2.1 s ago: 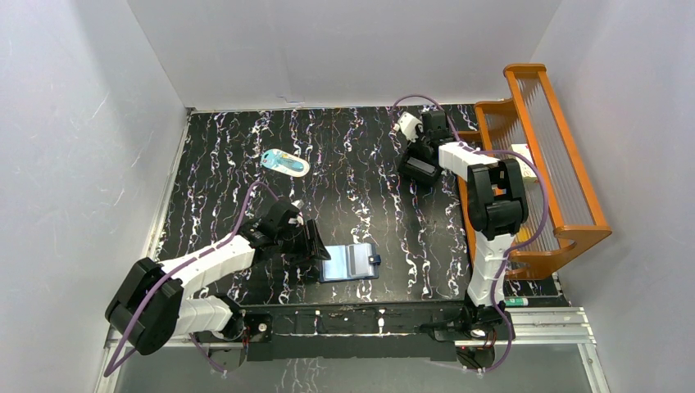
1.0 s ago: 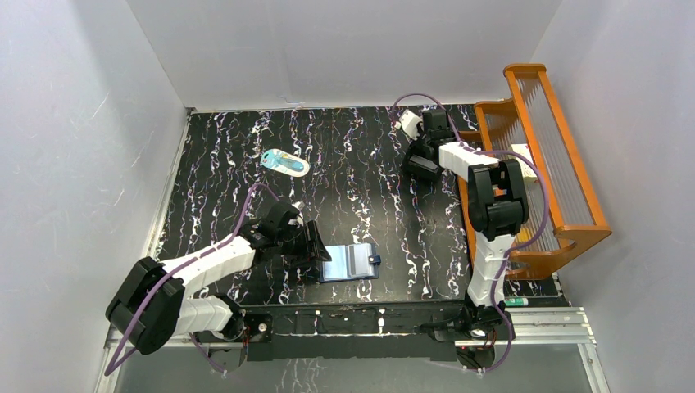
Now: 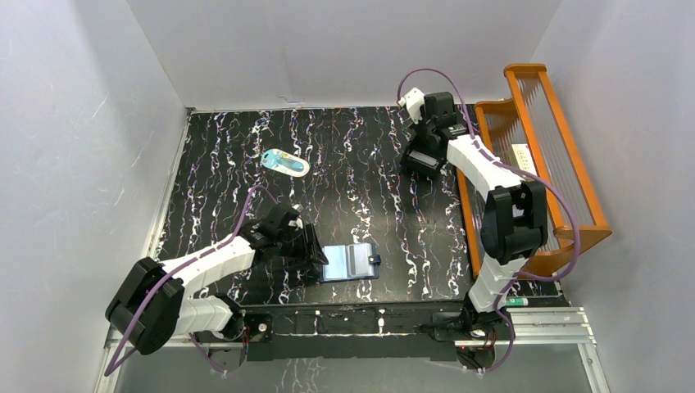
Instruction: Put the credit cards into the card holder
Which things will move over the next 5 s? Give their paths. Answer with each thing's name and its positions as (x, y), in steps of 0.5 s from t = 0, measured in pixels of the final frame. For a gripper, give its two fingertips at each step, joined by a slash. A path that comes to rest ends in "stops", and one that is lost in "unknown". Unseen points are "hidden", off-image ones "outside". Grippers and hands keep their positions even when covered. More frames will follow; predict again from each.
black credit card: hidden (377, 164) (357, 215) (352, 241) (353, 252) (354, 258) (353, 258) (352, 257) (351, 259) stops
robot's right gripper: (434, 135)/(434, 135) (387, 159)/(387, 159) (364, 223)/(364, 223) (355, 244)/(355, 244) (360, 254)/(360, 254) (360, 259)/(360, 259) (359, 259)/(359, 259) stops

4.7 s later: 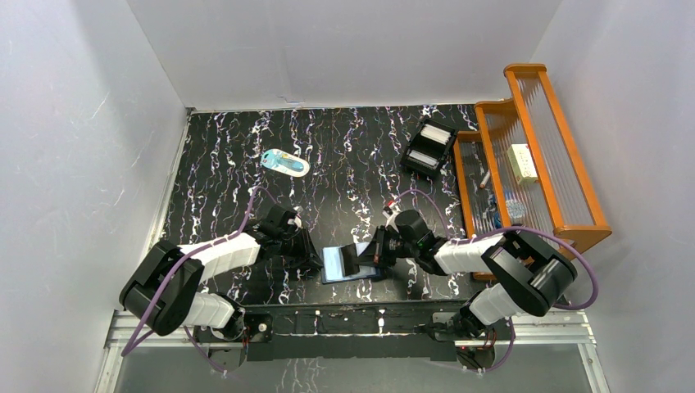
blue card holder: (351, 262) (352, 262) (352, 262) (353, 263) (354, 263) (355, 262) (356, 262) (357, 262) (356, 262) (342, 269) (333, 273)
black credit card: (349, 259) (346, 260) (343, 261) (340, 262) (339, 263) (339, 262) (341, 262) (342, 262) (341, 262) (327, 273) (319, 279)
robot's left gripper: (320, 265)/(323, 264) (321, 265)/(323, 264) (321, 265)/(324, 264) (321, 265)/(324, 264) (319, 266)/(325, 263) (321, 266)/(332, 260) (326, 264)/(332, 261) (325, 264)/(334, 259) (324, 264)/(334, 258) (299, 263)/(314, 253) (294, 271)/(311, 258)
robot's right gripper: (356, 261)/(356, 261) (355, 256)/(361, 257) (355, 256)/(362, 257) (342, 262)/(348, 262) (353, 251)/(362, 251) (367, 247)/(377, 244) (369, 248)/(376, 239) (380, 256)/(384, 245) (382, 260)/(383, 254) (357, 255)/(357, 254) (356, 252)/(356, 252)

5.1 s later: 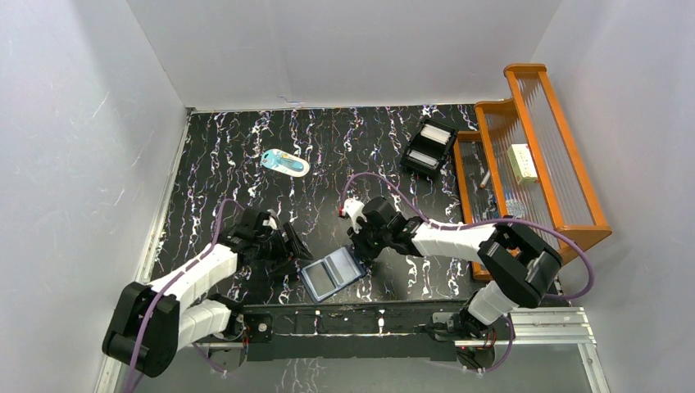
robot's left gripper: (294, 270)/(312, 257) (304, 273)/(318, 257) (318, 264)/(328, 249) (330, 257)/(337, 248) (332, 243)/(338, 238) (319, 244)/(331, 237) (299, 254)/(316, 245) (305, 272)/(307, 272) (336, 255)/(338, 254) stops

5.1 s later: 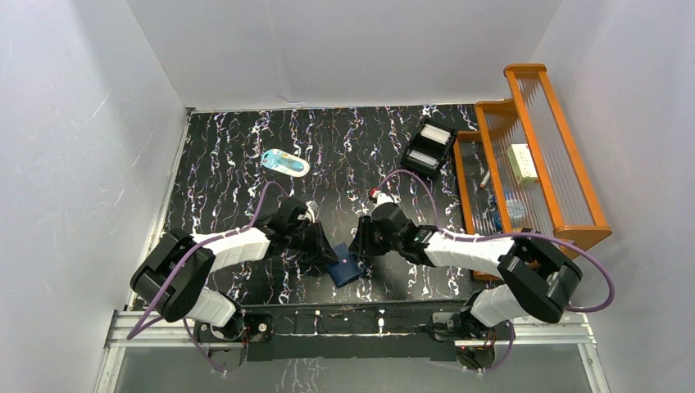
robot's right gripper: (350, 247)/(359, 247) (350, 243)/(357, 243) (353, 244)/(354, 245) (350, 247)/(352, 248) (347, 252)/(349, 252) (344, 253)/(346, 253) (346, 254)/(348, 253) (348, 254)/(351, 254) (349, 252)/(352, 251) (345, 255)/(348, 254) (345, 256)/(347, 255)

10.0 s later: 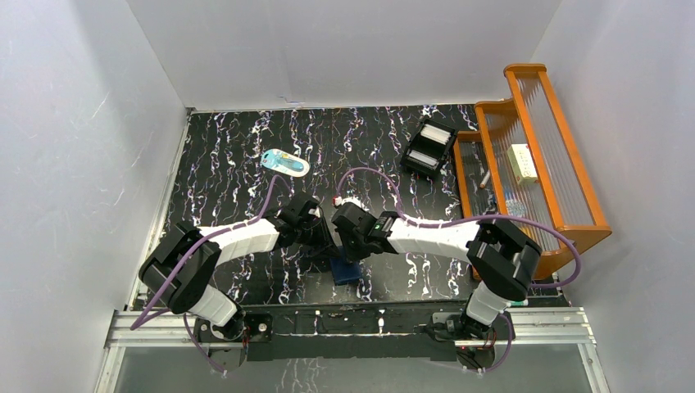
robot's left gripper: (336, 255)/(339, 253) (336, 255)/(339, 253) (336, 255)/(339, 253) (336, 255)/(339, 253) (336, 255)/(340, 253) (336, 255)/(339, 253) (336, 255)/(339, 253) (336, 255)/(340, 253) (336, 255)/(340, 253) (323, 229)/(330, 226) (267, 171)/(300, 164)
robot's right gripper: (347, 259)/(348, 258) (349, 259)/(350, 259) (350, 261)/(353, 260) (350, 254)/(354, 253) (348, 256)/(351, 255) (348, 258)/(350, 258) (349, 259)/(350, 258) (349, 259)/(350, 258) (349, 259)/(350, 258) (356, 245)/(364, 242) (360, 186)/(392, 179)

